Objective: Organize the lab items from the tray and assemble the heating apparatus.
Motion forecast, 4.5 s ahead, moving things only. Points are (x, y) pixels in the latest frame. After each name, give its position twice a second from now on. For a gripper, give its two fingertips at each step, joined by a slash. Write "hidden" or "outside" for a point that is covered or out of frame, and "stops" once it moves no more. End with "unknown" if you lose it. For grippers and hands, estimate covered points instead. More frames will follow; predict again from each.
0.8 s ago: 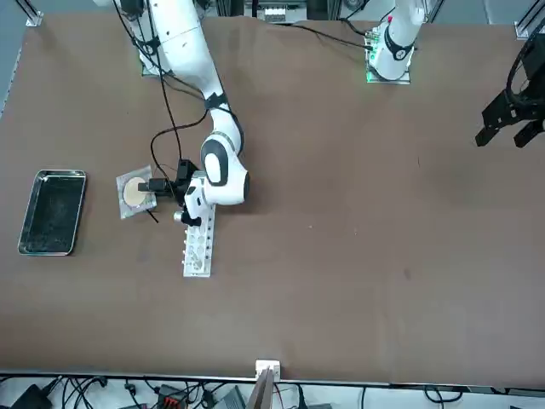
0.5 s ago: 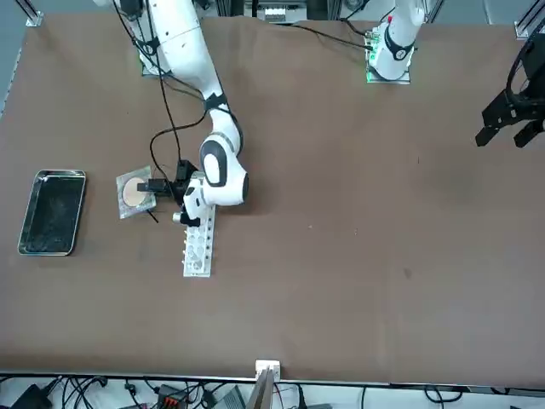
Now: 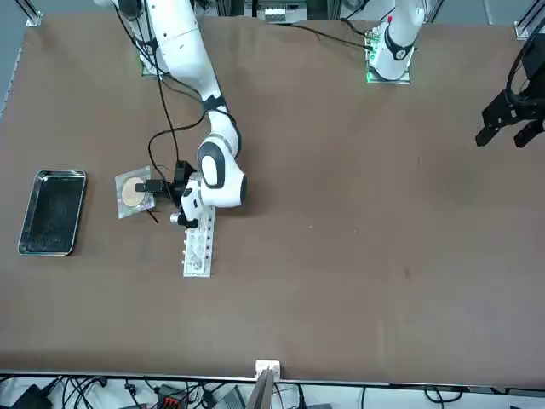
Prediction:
left gripper: (136, 187)/(137, 191) (143, 187)/(145, 190) (135, 180)/(138, 184) (127, 174)/(130, 178) (114, 174)/(115, 178) (100, 177)/(98, 181) (88, 179)/(83, 182) (81, 174)/(77, 179) (81, 157)/(77, 163) (77, 132)/(73, 138)

